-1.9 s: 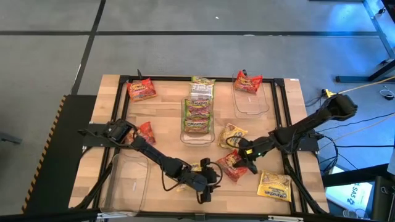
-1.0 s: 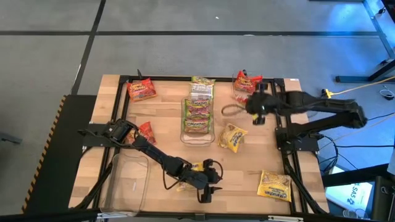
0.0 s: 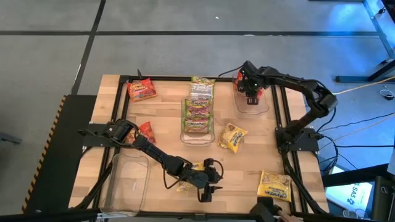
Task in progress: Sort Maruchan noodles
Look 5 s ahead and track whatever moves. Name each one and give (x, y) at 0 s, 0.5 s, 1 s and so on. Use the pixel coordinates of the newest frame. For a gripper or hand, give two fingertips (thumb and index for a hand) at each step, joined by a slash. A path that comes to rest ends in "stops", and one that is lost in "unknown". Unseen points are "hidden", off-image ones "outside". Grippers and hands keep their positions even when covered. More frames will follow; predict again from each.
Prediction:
red noodle packet: (140, 135) (140, 135) (140, 135) (140, 135) (140, 135) (140, 135) (140, 135) (140, 135) (140, 135) (145, 136) (151, 136)
hand on the right: (276, 220)/(279, 211) (271, 213)/(275, 204) (272, 210)/(277, 200) outside outside outside outside outside outside outside outside
robot's left gripper: (223, 179)/(222, 187) (223, 179)/(222, 187) (223, 179)/(222, 187) (223, 178)/(223, 187) (223, 179)/(223, 187) (197, 162)/(201, 170) (155, 137)/(163, 141) (138, 129)/(144, 134) (132, 123)/(136, 128) (144, 128)/(148, 132) (149, 132)/(150, 133)
robot's right gripper: (248, 94)/(248, 89) (246, 93)/(246, 86) (247, 87)/(248, 78) (246, 87)/(247, 77) (244, 138)/(242, 127) (244, 166)/(241, 155) (238, 170)/(236, 159) (235, 175)/(232, 164) (233, 171)/(230, 161) (229, 168)/(227, 158) (229, 168)/(227, 157)

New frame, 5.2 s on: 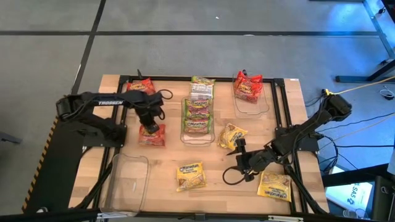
red noodle packet: (152, 135) (165, 139) (183, 154) (203, 168) (222, 172) (228, 170) (230, 169) (231, 167) (239, 148) (254, 106) (252, 101)
robot's left gripper: (152, 129)/(152, 129) (164, 135)/(164, 135) (171, 148)/(171, 148) (199, 165)/(199, 165) (221, 171)/(221, 171) (225, 169)/(225, 169) (226, 167)/(226, 167) (227, 166)/(227, 170) (217, 168)/(217, 172) (219, 172)/(219, 176) (220, 172)/(220, 176)
robot's right gripper: (229, 167)/(227, 156) (239, 163)/(237, 152) (248, 166)/(246, 156) (252, 171)/(251, 159) (246, 170)/(246, 155) (231, 174)/(231, 158) (227, 172)/(227, 159) (227, 168)/(227, 163) (238, 151)/(238, 146) (256, 106)/(257, 103) (252, 99)/(253, 96)

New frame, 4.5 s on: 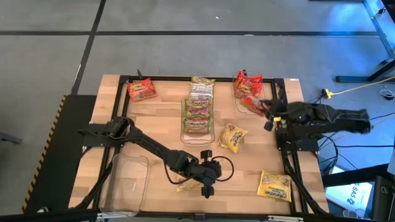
red noodle packet: (254, 106) (252, 101) (250, 96) (248, 92) (248, 92) (249, 93) (250, 95) (250, 96) stops
robot's left gripper: (219, 172)/(219, 176) (220, 172)/(220, 176) (219, 173)/(219, 177) (219, 174)/(219, 179) (218, 175)/(218, 179) (219, 175)/(218, 179) (219, 175)/(219, 179) (219, 174)/(219, 179) (213, 165)/(213, 170) (182, 127)/(184, 131) (153, 97)/(156, 100)
robot's right gripper: (256, 106)/(257, 103) (252, 99)/(253, 96) (250, 96)/(251, 93) (246, 95)/(247, 92) (248, 94)/(252, 88) (251, 90)/(255, 84) (252, 93)/(256, 87) (253, 88)/(258, 83) (241, 109)/(242, 102) (233, 137)/(232, 129) (225, 141)/(225, 133)

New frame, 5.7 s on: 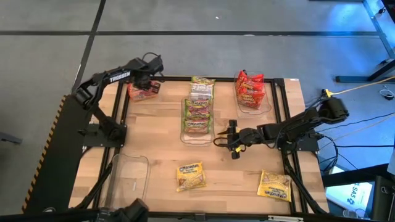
robot's left gripper: (141, 88)/(143, 88) (163, 92)/(163, 92) (165, 90)/(167, 90) (159, 89)/(161, 89) (157, 86)/(159, 86) (152, 87)/(154, 87) (154, 91)/(159, 91) (155, 92)/(160, 93) (143, 83)/(145, 84) (139, 84)/(139, 84) (141, 77)/(141, 77)

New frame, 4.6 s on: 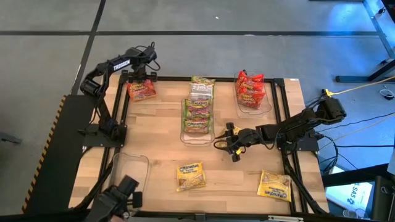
red noodle packet: (141, 90) (142, 90) (142, 91) (146, 92) (147, 92) (147, 92) (147, 92) (146, 92) (144, 91) (143, 92) (148, 100)
hand on the left: (125, 218)/(115, 215) (128, 216)/(116, 210) (131, 214)/(118, 206) (133, 214)/(117, 204) outside outside outside outside outside outside outside
robot's left gripper: (139, 83)/(139, 83) (141, 79)/(141, 79) (144, 85)/(144, 85) (153, 87)/(153, 87) (155, 77)/(155, 77) (163, 82)/(163, 82) (164, 92)/(164, 91) (153, 93)/(154, 93) (150, 89)/(150, 89) (147, 92)/(148, 91) (151, 103)/(152, 103)

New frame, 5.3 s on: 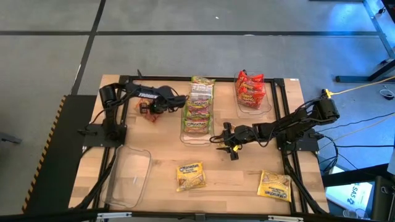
red noodle packet: (149, 109) (150, 113) (150, 113) (150, 113) (150, 113) (150, 115) (151, 117) (155, 117) (159, 117) (166, 119) (172, 120)
robot's left gripper: (153, 112)/(154, 112) (153, 95)/(154, 95) (152, 88)/(153, 89) (142, 93)/(147, 96) (149, 94)/(155, 97) (146, 100)/(153, 103) (150, 106)/(153, 107) (154, 107)/(154, 107) (159, 107)/(159, 107) (160, 109)/(160, 109) (172, 107)/(172, 107)
robot's right gripper: (216, 148)/(214, 140) (216, 148)/(214, 140) (215, 144)/(214, 137) (214, 137)/(214, 129) (213, 138)/(213, 130) (213, 139)/(213, 131) (213, 140)/(213, 132) (213, 139)/(213, 132) (213, 139)/(212, 131) (204, 139)/(204, 130) (197, 138)/(197, 125)

